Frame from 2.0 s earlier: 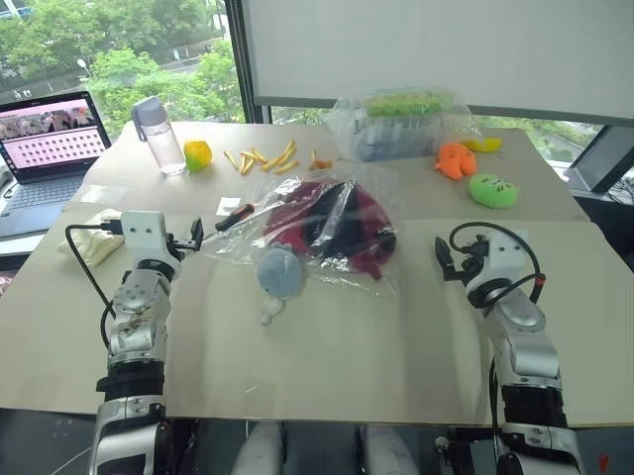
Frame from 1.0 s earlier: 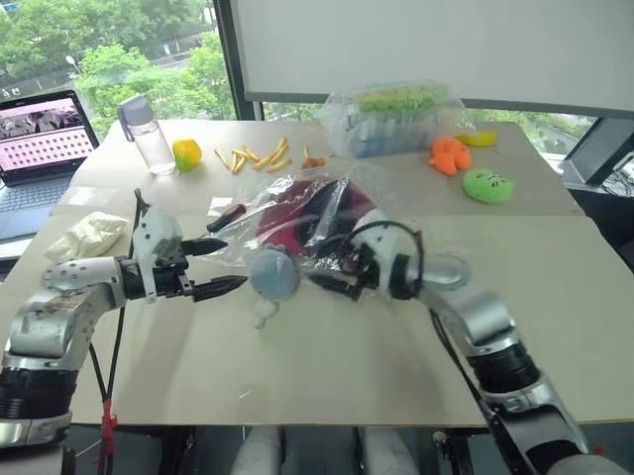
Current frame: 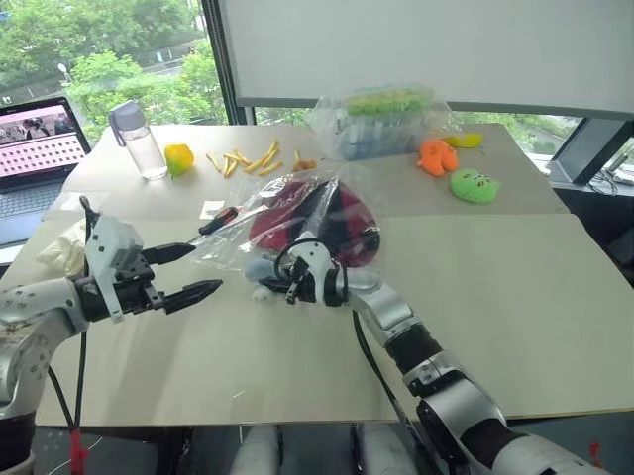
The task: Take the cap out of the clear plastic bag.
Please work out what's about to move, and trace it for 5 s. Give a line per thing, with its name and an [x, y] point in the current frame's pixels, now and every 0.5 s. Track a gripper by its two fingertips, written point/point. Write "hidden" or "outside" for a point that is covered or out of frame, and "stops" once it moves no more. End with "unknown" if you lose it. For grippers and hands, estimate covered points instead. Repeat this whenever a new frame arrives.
blue plush whale toy: [266, 275] [343, 239] [509, 212] [502, 228] [507, 227] [510, 228] [513, 229] [513, 230] [513, 230] [513, 230] [524, 236]
black and orange screwdriver: [211, 226] [211, 223] [204, 224] [204, 224] [205, 223] [209, 222] [212, 220] [207, 220] [199, 220] [114, 153] [129, 184]
red baseball cap: [315, 222] [316, 218] [311, 220] [311, 220] [312, 220] [315, 219] [317, 218] [313, 216] [308, 214] [255, 201] [244, 197]
clear plastic bag: [297, 225] [296, 223] [293, 223] [293, 223] [294, 222] [296, 221] [299, 220] [297, 218] [294, 216] [228, 192] [223, 194]
left gripper: [223, 282]/[197, 246] [243, 267]/[220, 235] [258, 273]/[238, 242] [250, 283]/[228, 253] [246, 276]/[224, 247] [241, 252]/[217, 231] [237, 228]/[211, 215] [222, 225]/[204, 216] [203, 224]/[197, 222] [121, 158]/[114, 158] [137, 191]/[130, 191]
right gripper: [258, 281]/[269, 263] [344, 245]/[353, 229] [496, 219]/[504, 206] [486, 216]/[506, 200] [456, 188]/[494, 164] [386, 225]/[419, 194] [317, 262]/[344, 225] [313, 263]/[337, 226] [317, 257]/[341, 221] [309, 259]/[333, 226] [301, 261]/[323, 226]

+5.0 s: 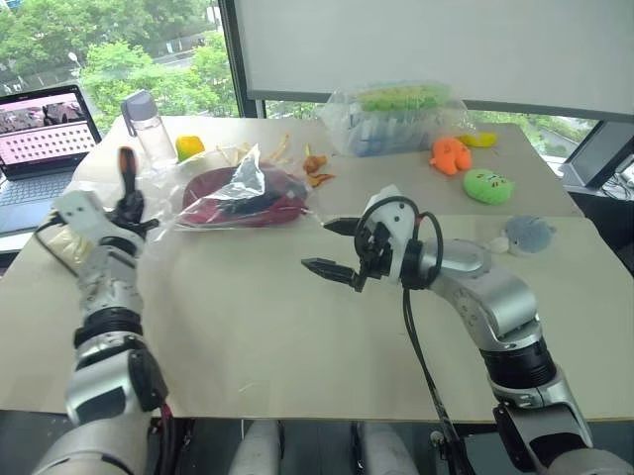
black and orange screwdriver: [129, 184] [182, 218] [181, 217] [180, 217] [182, 216] [185, 214] [184, 214] [184, 216] [197, 212] [227, 197] [257, 183]
red baseball cap: [244, 197] [250, 190] [250, 190] [250, 190] [251, 190] [254, 190] [252, 190] [249, 190] [251, 190] [258, 191] [265, 193]
clear plastic bag: [223, 194] [236, 192] [234, 194] [234, 195] [235, 195] [238, 195] [237, 195] [237, 192] stops
left gripper: [137, 191]/[130, 191] [191, 208]/[154, 208] [170, 182]/[121, 181] [151, 225]/[102, 212] [166, 240]/[120, 211] [184, 217]/[141, 191] [213, 208]/[180, 191] [207, 219]/[178, 205] [215, 220]/[193, 209] [237, 204]/[221, 197] [259, 189]/[250, 185]

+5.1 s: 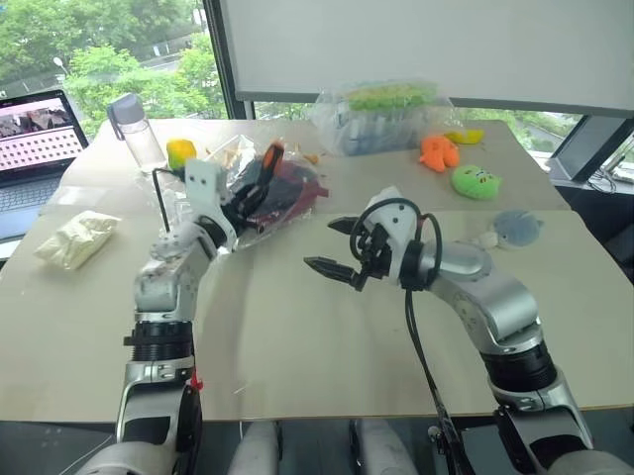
blue plush whale toy: [513, 230] [506, 228] [513, 233] [513, 233] [513, 233] [507, 230] [499, 227] [491, 225] [498, 226] [507, 228] [510, 229]
black and orange screwdriver: [263, 180] [83, 129] [61, 272] [67, 277] [74, 281] [65, 289] [55, 298] [46, 307] hidden hidden [68, 279]
red baseball cap: [266, 193] [252, 196] [259, 194] [259, 194] [257, 194] [250, 195] [243, 196] [236, 197] [242, 196] [250, 194] [255, 194]
clear plastic bag: [242, 193] [232, 198] [239, 196] [239, 196] [237, 196] [230, 197] [224, 198] [217, 200] [223, 198] [231, 196] [240, 197]
toy chicken drumstick: [309, 158] [304, 158] [312, 158] [312, 158] [312, 158] [306, 158] [299, 158] [291, 157] [297, 157] [304, 156] [307, 156]
left gripper: [263, 186]/[256, 183] [88, 133]/[78, 132] [68, 268]/[59, 267] [55, 231]/[27, 232] [72, 179]/[12, 182] [121, 188]/[56, 182] [147, 215]/[94, 199] [173, 242]/[133, 216] [169, 238]/[139, 222] [161, 228]/[145, 227] [209, 216]/[191, 220]
right gripper: [303, 259]/[327, 224] [288, 262]/[310, 226] [278, 261]/[299, 225] [277, 261]/[298, 223] [276, 260]/[297, 225] [271, 246]/[289, 221] [268, 228]/[282, 215] [266, 211]/[275, 208] [282, 220]/[296, 205] [300, 226]/[319, 198] [314, 217]/[338, 189]

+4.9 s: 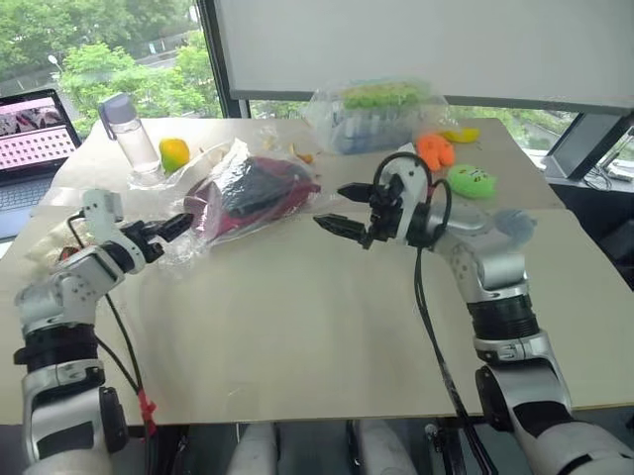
red baseball cap: [250, 194] [278, 192] [310, 184] [314, 188] [313, 190] [309, 191] [310, 191] [311, 191] [310, 192] [308, 195] [306, 197]
clear plastic bag: [233, 196] [267, 201] [309, 186] [310, 192] [309, 194] [305, 196] stops
left gripper: [193, 215]/[172, 220] [273, 219]/[266, 220] [358, 206]/[352, 204] [368, 196]/[340, 194] [334, 207]/[300, 202] [272, 234]/[237, 224] [279, 246]/[244, 237] [290, 245]/[256, 239] [286, 237]/[256, 235] [282, 229]/[259, 230] [284, 221]/[273, 220]
right gripper: [313, 218]/[337, 190] [318, 212]/[344, 185] [355, 186]/[388, 160] [344, 194]/[380, 167] [330, 203]/[357, 178] [310, 210]/[316, 190] [305, 228]/[306, 208] [304, 200]/[305, 187] [308, 200]/[310, 190] [309, 197]/[311, 189] [308, 195]/[310, 189]

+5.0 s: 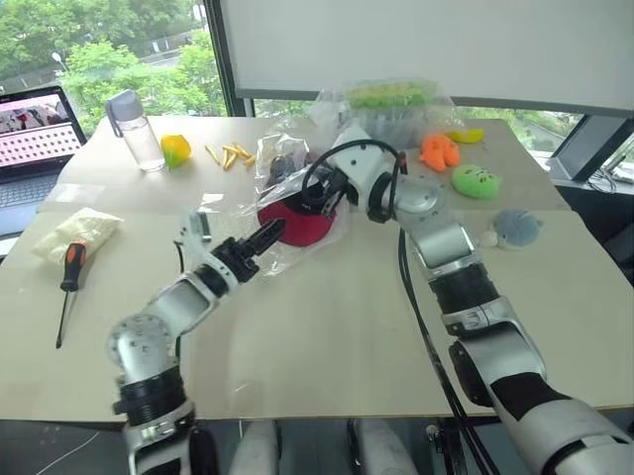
red baseball cap: [306, 197] [305, 197] [318, 199] [330, 196] [340, 197] [331, 207] [302, 224] [269, 273] [234, 220] [230, 143] [252, 306]
clear plastic bag: [304, 195] [304, 192] [315, 194] [327, 193] [333, 196] [335, 203] [331, 208] [346, 202] [371, 198] [363, 198] [358, 199]
left gripper: [284, 221]/[273, 220] [276, 233]/[269, 230] [286, 224]/[278, 218] [301, 218]/[292, 212] [314, 219]/[308, 214] [300, 225]/[297, 222] [261, 235]/[257, 232] [213, 272]/[208, 269] [140, 192]/[135, 187] [136, 76]/[130, 74] [213, 238]/[208, 236]
right gripper: [308, 195]/[310, 189] [303, 204]/[305, 199] [300, 211]/[302, 206] [302, 212]/[304, 207] [299, 217]/[301, 212] [313, 224]/[315, 219] [327, 231]/[329, 226] [337, 233]/[339, 228] [336, 232]/[338, 227] [329, 238]/[331, 234] [341, 243]/[343, 238]

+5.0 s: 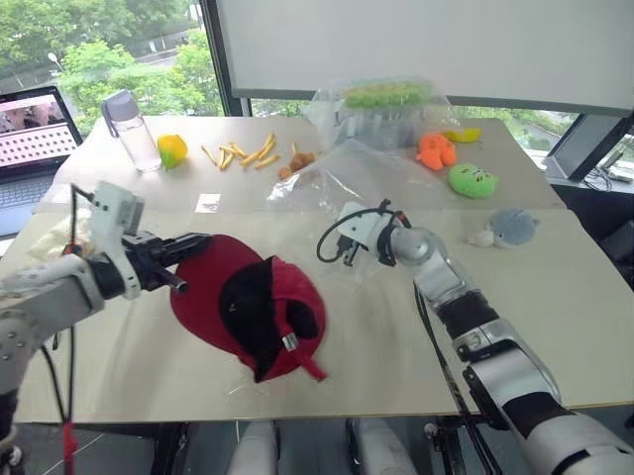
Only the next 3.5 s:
red baseball cap: [252, 306] [185, 185] [213, 145] [187, 188] [213, 203] [216, 209] stops
clear plastic bag: [358, 199] [364, 198] [367, 198] [368, 198] [365, 198] [368, 191] [379, 177] [378, 178]
left gripper: [213, 238]/[208, 236] [116, 92]/[111, 87] [127, 117]/[120, 116] [134, 192]/[112, 184] [146, 183]/[137, 180] [125, 154]/[105, 158] [205, 208]/[162, 210] [233, 248]/[182, 245]
right gripper: [341, 243]/[343, 238] [348, 238]/[350, 234] [348, 238]/[350, 234] [349, 239]/[351, 234] [342, 238]/[348, 229] [315, 211]/[336, 191] [358, 204]/[383, 195] [388, 244]/[428, 240]

